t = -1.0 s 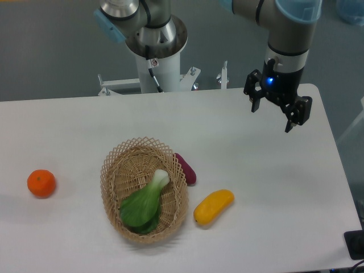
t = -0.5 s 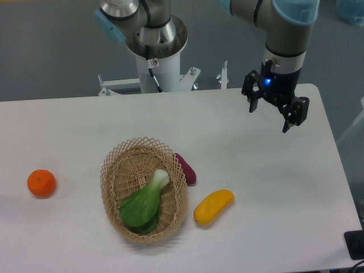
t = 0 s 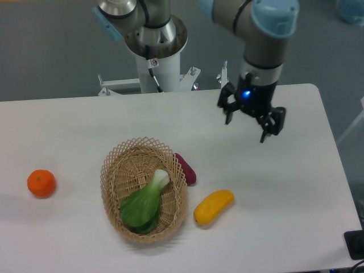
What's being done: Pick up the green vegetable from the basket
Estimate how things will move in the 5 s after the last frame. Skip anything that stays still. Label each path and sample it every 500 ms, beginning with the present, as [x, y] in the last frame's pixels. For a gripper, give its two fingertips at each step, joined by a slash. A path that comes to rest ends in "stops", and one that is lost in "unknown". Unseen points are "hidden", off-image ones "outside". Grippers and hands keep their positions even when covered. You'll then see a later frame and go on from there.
green bok choy: [144, 205] [144, 205] [144, 205] [144, 205] [144, 205] [144, 205] [143, 206] [146, 207] [163, 204] [202, 181] [247, 139]
gripper: [263, 139]/[231, 122] [221, 162]/[190, 148] [185, 181]/[156, 168] [172, 191]/[145, 176] [166, 193]/[140, 178] [168, 194]/[143, 179] [160, 193]/[149, 186] [159, 192]/[151, 188] [173, 190]/[163, 186] [220, 167]/[209, 164] [270, 120]/[259, 117]

